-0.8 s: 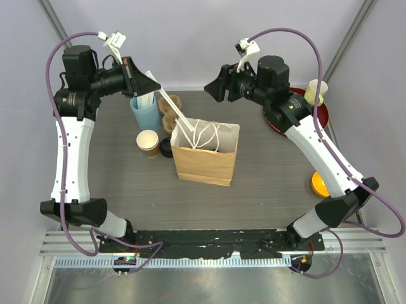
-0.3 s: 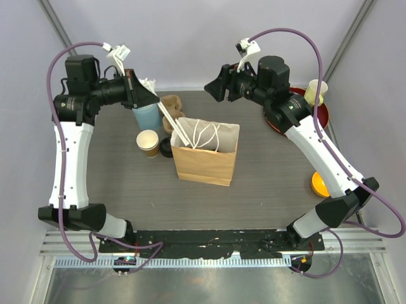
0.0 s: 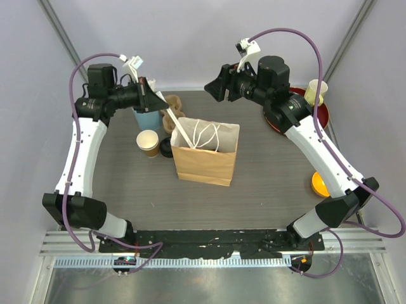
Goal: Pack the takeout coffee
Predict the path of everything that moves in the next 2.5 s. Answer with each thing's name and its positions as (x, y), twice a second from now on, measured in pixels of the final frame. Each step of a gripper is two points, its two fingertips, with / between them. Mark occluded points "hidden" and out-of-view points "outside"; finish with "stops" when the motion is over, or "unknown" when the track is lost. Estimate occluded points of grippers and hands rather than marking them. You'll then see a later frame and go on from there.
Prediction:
white paper-wrapped straw: (177, 122) (186, 137) stops
robot's left gripper: (169, 105)/(169, 105) (160, 107)/(174, 114) (121, 119)/(144, 116) (104, 165)/(128, 158) stops
robot's right gripper: (206, 87)/(218, 82) (206, 87)/(218, 82) (255, 91)/(272, 93) (282, 135)/(301, 141) (284, 143)/(303, 150) (287, 145)/(305, 154)

